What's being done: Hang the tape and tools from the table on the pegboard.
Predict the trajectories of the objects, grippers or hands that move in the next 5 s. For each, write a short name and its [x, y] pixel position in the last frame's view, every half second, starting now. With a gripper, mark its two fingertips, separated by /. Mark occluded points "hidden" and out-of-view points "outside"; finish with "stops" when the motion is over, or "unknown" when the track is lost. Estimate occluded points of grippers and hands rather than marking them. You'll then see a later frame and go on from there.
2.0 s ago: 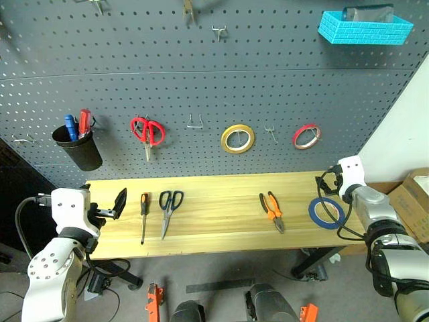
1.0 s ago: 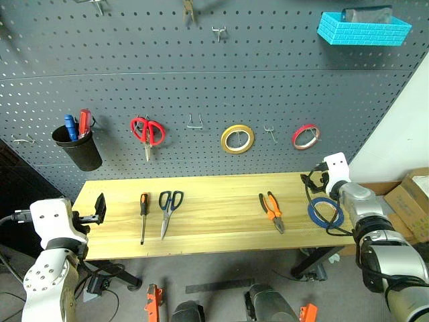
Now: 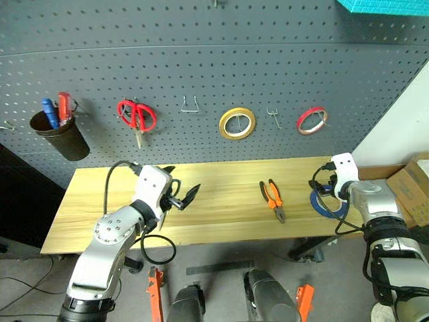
blue tape roll: [328, 201] [323, 191] [324, 187] [322, 186] [320, 186] [317, 171] [306, 140] [284, 120] [266, 112] [263, 110] [263, 108]
orange and black pliers: [273, 200] [268, 192] [269, 190] [267, 189] [267, 189] [268, 189] [269, 190] [268, 190] [267, 189] stops
blue-handled scissors: [166, 200] [156, 195] [153, 193] [152, 193] [152, 193] [154, 193] [156, 192] [155, 192] [153, 193] [150, 193] [147, 195]
black and orange screwdriver: [136, 205] [128, 201] [126, 200] [124, 200] [124, 200] [126, 199] [128, 199] [127, 199] [125, 200] [123, 201] [119, 203]
left gripper: [175, 166]/[200, 184] [207, 173]/[224, 197] [205, 166]/[222, 190] [206, 180]/[219, 209] [206, 184]/[217, 216] [195, 184]/[207, 214] [187, 174]/[202, 205] [188, 156]/[205, 186] [185, 157]/[202, 186] [172, 177]/[184, 208] [163, 182]/[172, 213]
right gripper: [310, 182]/[337, 178] [311, 192]/[330, 178] [310, 180]/[335, 173] [303, 191]/[324, 174] [303, 195]/[316, 181] [307, 183]/[314, 177] [293, 159]/[299, 153] [265, 143]/[272, 136] [249, 145]/[260, 138] [243, 182]/[270, 172] [252, 193]/[279, 187]

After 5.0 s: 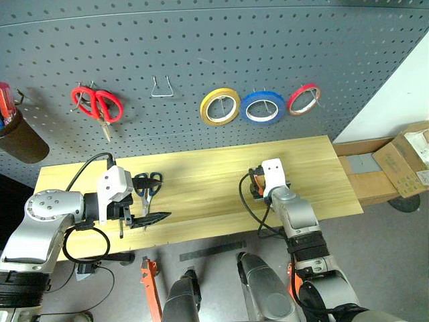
blue tape roll: [263, 108] [255, 110] [253, 111] [256, 111] [271, 112] [277, 113] [280, 113] [290, 115] [295, 115] [300, 116] [303, 117]
orange and black pliers: [264, 188] [259, 186] [260, 184] [224, 153] [177, 95] [160, 28] [172, 19] [172, 36] [171, 34] [170, 32] [175, 35]
blue-handled scissors: [147, 195] [144, 195] [144, 197] [145, 196] [155, 190] [158, 188] [160, 187] [167, 184] [170, 182] [173, 180] [175, 180]
black and orange screwdriver: [119, 203] [117, 204] [117, 205] [117, 204] [128, 196] [131, 194] [132, 192] [139, 188] [142, 186] [145, 184] [148, 182]
left gripper: [163, 182]/[172, 213] [164, 180]/[173, 211] [162, 180]/[171, 211] [124, 162]/[145, 188] [80, 160]/[113, 180] [89, 144]/[123, 164] [100, 137]/[133, 158] [101, 134]/[135, 156] [100, 133]/[134, 155] [99, 131]/[134, 154] [101, 125]/[138, 147]
right gripper: [252, 193]/[279, 187] [253, 195]/[273, 189] [257, 191]/[265, 188] [224, 164]/[232, 160] [178, 114]/[189, 108] [157, 48]/[169, 42] [167, 40]/[180, 36] [171, 57]/[184, 52] [173, 55]/[186, 48] [176, 52]/[188, 45] [180, 56]/[193, 49]

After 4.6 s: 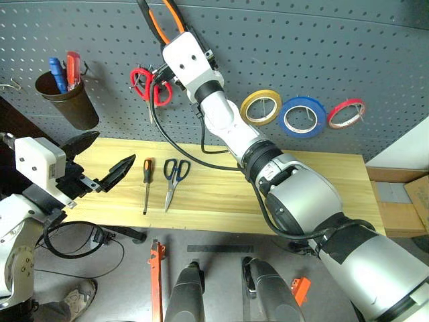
blue tape roll: [302, 117] [304, 117] [305, 117] [304, 116] [302, 114] [302, 113] [298, 112] [296, 111] stops
orange and black pliers: [171, 32] [176, 36] [181, 41] [196, 32] [206, 21] [216, 7] [218, 12] [198, 23] [194, 32] [195, 45] [198, 60]
left gripper: [100, 132]/[136, 154] [101, 123]/[139, 145] [103, 114]/[142, 136] [108, 104]/[147, 127] [115, 101]/[153, 124] [119, 100]/[156, 125] [121, 99]/[159, 123] [119, 99]/[158, 123] [118, 99]/[156, 122] [117, 100]/[155, 123] [114, 104]/[152, 124]
right gripper: [176, 52]/[189, 45] [181, 57]/[194, 50] [187, 61]/[199, 54] [196, 53]/[208, 48] [201, 42]/[214, 39] [209, 29]/[222, 27] [211, 34]/[224, 33] [192, 45]/[205, 42] [191, 54]/[204, 50] [190, 67]/[207, 62] [184, 90]/[219, 77]

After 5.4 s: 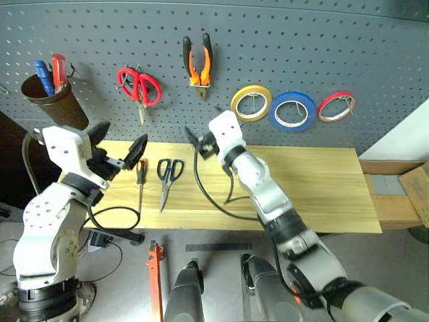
blue tape roll: [292, 111] [284, 110] [276, 109] stops
orange and black pliers: [198, 67] [191, 68] [182, 70] [183, 70] [180, 70] stops
blue-handled scissors: [168, 180] [164, 182] [160, 184] [160, 183] [154, 180] [142, 167] [124, 141] [106, 116] [111, 108] [115, 105] [120, 103]
black and orange screwdriver: [141, 184] [137, 186] [133, 189] [133, 189] [132, 190] stops
left gripper: [110, 121]/[147, 134] [119, 165]/[154, 170] [129, 193]/[165, 195] [140, 191]/[165, 191] [145, 190]/[156, 191] [139, 181]/[144, 181] [123, 157]/[130, 158] [107, 134]/[115, 134] [109, 134]/[123, 135] [107, 145]/[131, 146] [107, 174]/[143, 175]
right gripper: [186, 126]/[217, 107] [193, 173]/[216, 149] [204, 199]/[219, 172] [204, 204]/[219, 178] [203, 203]/[218, 177] [203, 200]/[217, 171] [202, 190]/[216, 161] [202, 181]/[215, 150] [201, 178]/[215, 147] [201, 177]/[215, 146] [202, 180]/[217, 151]

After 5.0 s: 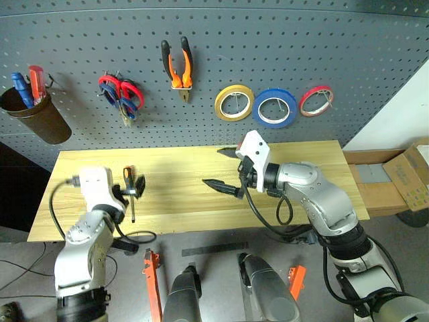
blue tape roll: [275, 108] [275, 106] [275, 104] [273, 101] [278, 101] [281, 102] [285, 103] [295, 104] [295, 104] [292, 103] [288, 103]
orange and black pliers: [178, 69] [177, 66] [177, 64] [172, 60] [175, 58] [180, 58] [185, 58] [200, 57] [202, 56] [197, 56] [192, 56]
blue-handled scissors: [120, 103] [118, 101] [116, 99] [109, 99] [112, 97] [119, 96] [123, 95] [136, 90] [139, 89] [134, 91] [130, 92]
black and orange screwdriver: [129, 191] [128, 189] [127, 187] [127, 184] [70, 158] [2, 95] hidden hidden hidden hidden [12, 56]
left gripper: [107, 174]/[143, 175] [107, 176]/[137, 175] [107, 178]/[131, 176] [119, 176]/[129, 174] [66, 150]/[74, 149] outside outside outside outside outside [0, 15]/[1, 12]
right gripper: [202, 180]/[217, 151] [190, 180]/[209, 153] [178, 179]/[202, 155] [176, 179]/[200, 156] [167, 172]/[192, 145] [155, 152]/[177, 120] [153, 144]/[175, 113] [155, 140]/[179, 113] [159, 144]/[184, 119] [162, 148]/[187, 124] [166, 152]/[190, 129]

